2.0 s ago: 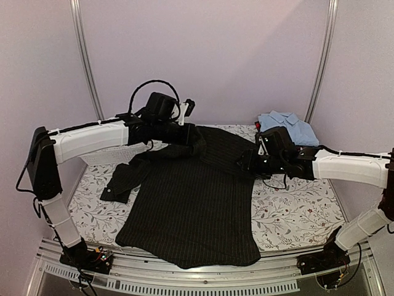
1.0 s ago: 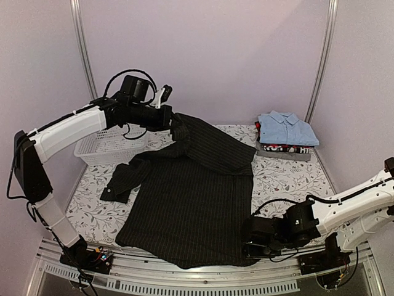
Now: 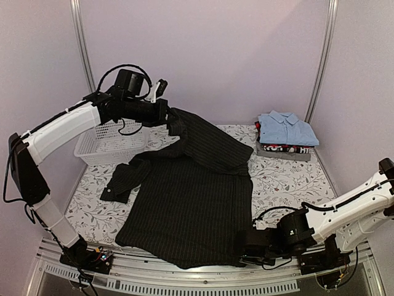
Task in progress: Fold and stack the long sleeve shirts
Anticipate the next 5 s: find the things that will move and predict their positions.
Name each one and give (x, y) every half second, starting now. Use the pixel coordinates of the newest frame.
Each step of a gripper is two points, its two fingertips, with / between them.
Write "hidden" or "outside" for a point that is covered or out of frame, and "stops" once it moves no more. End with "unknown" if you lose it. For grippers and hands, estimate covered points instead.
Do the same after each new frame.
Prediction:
black pinstriped long sleeve shirt: (188, 192) (178, 190) (176, 189) (175, 190) (175, 191) (176, 192) (177, 195) (178, 195) (180, 194) (185, 192) (186, 192)
robot's left gripper: (177, 118)/(177, 118) (152, 110)/(153, 109) (137, 107)/(138, 107) (138, 111)/(138, 111) (140, 110)/(140, 110) (142, 119)/(142, 119) (149, 122)/(149, 122) (155, 125)/(155, 125) (163, 139)/(163, 139) (180, 149)/(180, 149) (203, 161)/(203, 161)
robot's right gripper: (244, 256)/(245, 256) (223, 253)/(223, 253) (206, 249)/(207, 249) (201, 255)/(202, 255) (199, 254)/(212, 254) (216, 188)/(226, 193) (223, 156)/(226, 158) (218, 153)/(220, 155) (215, 149)/(217, 151) (218, 141)/(221, 145) (230, 128)/(236, 135)

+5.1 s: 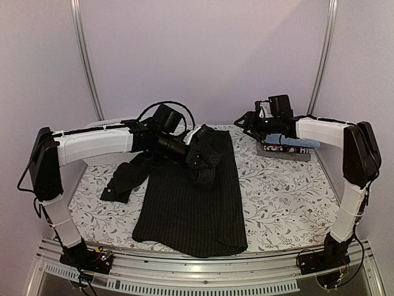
robot's left gripper: (211, 168)/(211, 168) (227, 196)/(227, 196) (228, 209)/(229, 209) (224, 207)/(231, 209) (196, 191)/(204, 190) (198, 187)/(206, 185) (197, 189)/(205, 187) (197, 186)/(205, 184) (200, 184)/(201, 184) (200, 183)/(200, 182) (197, 180)/(199, 179)
robot's right gripper: (235, 124)/(244, 131) (247, 138)/(259, 146) (248, 153)/(262, 159) (247, 165)/(262, 169) (228, 210)/(243, 206) (219, 232)/(231, 226) (221, 237)/(231, 232) (222, 235)/(232, 230) (224, 234)/(229, 232) (221, 229)/(221, 229) (214, 235)/(221, 232)

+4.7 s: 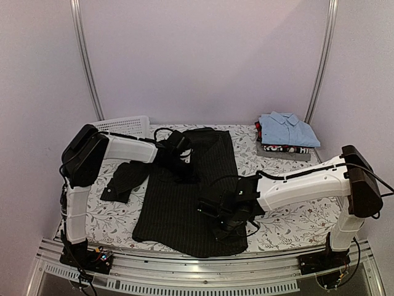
black pinstriped long sleeve shirt: (187, 193) (187, 193) (187, 193) (187, 193) (187, 193) (191, 191) (197, 188) (200, 186) stops
robot's left gripper: (199, 181)/(199, 181) (194, 180)/(200, 178) (180, 171)/(188, 169) (163, 180)/(171, 178) (159, 179)/(167, 177) (151, 193)/(159, 191) (158, 204)/(167, 203) (151, 218)/(159, 217) (156, 234)/(156, 234) (129, 196)/(137, 193) (103, 190)/(111, 186)
robot's right gripper: (219, 230)/(219, 230) (214, 231)/(225, 227) (234, 220)/(247, 220) (234, 177)/(243, 180) (212, 150)/(216, 153) (212, 157)/(215, 160) (225, 149)/(229, 153) (218, 147)/(224, 149) (207, 151)/(214, 153) (203, 149)/(215, 149) (206, 147)/(220, 147)

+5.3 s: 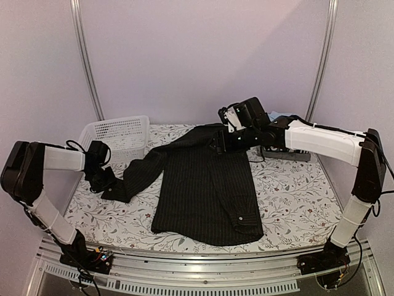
black pinstriped long sleeve shirt: (200, 186) (200, 186) (201, 186) (202, 186) (204, 186) (205, 186) (205, 185) (206, 183) (206, 182) (206, 179) (210, 177)
robot's left gripper: (104, 189)/(114, 184) (110, 184)/(111, 184) (116, 175)/(116, 175) (146, 158)/(146, 158) (156, 155)/(156, 155) (155, 155)/(156, 155) (137, 162)/(144, 158) (146, 222)/(152, 221) (153, 230)/(155, 229) (155, 223)/(155, 223) (156, 228)/(156, 228)
robot's right gripper: (207, 147)/(221, 147) (204, 151)/(218, 150) (200, 153)/(214, 151) (168, 168)/(185, 160) (148, 176)/(165, 165) (155, 165)/(157, 164) (163, 153)/(164, 153) (164, 135)/(165, 135) (163, 125)/(164, 125) (178, 104)/(179, 103) (198, 75)/(200, 74)

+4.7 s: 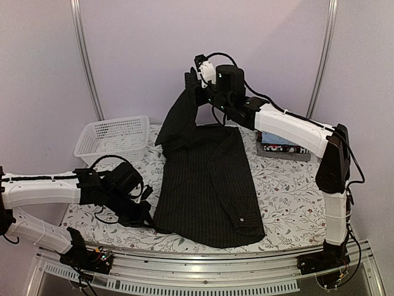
black pinstriped long sleeve shirt: (207, 177) (213, 178) (219, 179) (224, 180) (224, 184) (223, 187) (223, 189) (223, 189) (222, 189) (221, 192) (220, 193)
robot's left gripper: (154, 227)/(154, 227) (160, 227)/(160, 227) (183, 220)/(184, 220) (202, 228)/(202, 228) (207, 229)/(207, 230) (196, 198)/(204, 198) (178, 143)/(185, 141) (181, 143)/(188, 142) (186, 141)/(191, 140) (192, 140)/(192, 140) (191, 130)/(193, 130)
robot's right gripper: (191, 84)/(193, 84) (204, 68)/(205, 67) (223, 74)/(224, 74) (252, 80)/(254, 80) (251, 89)/(252, 89) (237, 115)/(239, 115) (226, 144)/(227, 144) (214, 159)/(215, 159) (197, 196)/(198, 195) (194, 210)/(195, 210) (193, 213)/(194, 213)

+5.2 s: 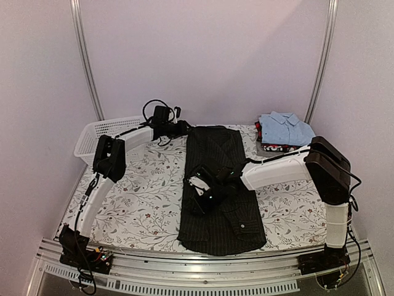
black pinstriped long sleeve shirt: (220, 193) (220, 193) (220, 193) (219, 189) stops
robot's left gripper: (185, 131)/(192, 129) (171, 130)/(177, 127) (164, 183)/(169, 181) (169, 216)/(174, 216) (169, 219)/(174, 220) (168, 220)/(173, 221) (174, 222)/(174, 222) (172, 230)/(174, 230) (172, 209)/(180, 209) (175, 175)/(181, 173) (184, 179)/(189, 176)
robot's right gripper: (193, 213)/(194, 213) (192, 195)/(193, 195) (182, 176)/(183, 176) (190, 173)/(191, 173) (192, 167)/(193, 167) (192, 167)/(193, 167) (192, 167)/(193, 167) (191, 167)/(192, 167) (191, 160)/(192, 160) (206, 126)/(207, 126) (219, 152)/(220, 151)

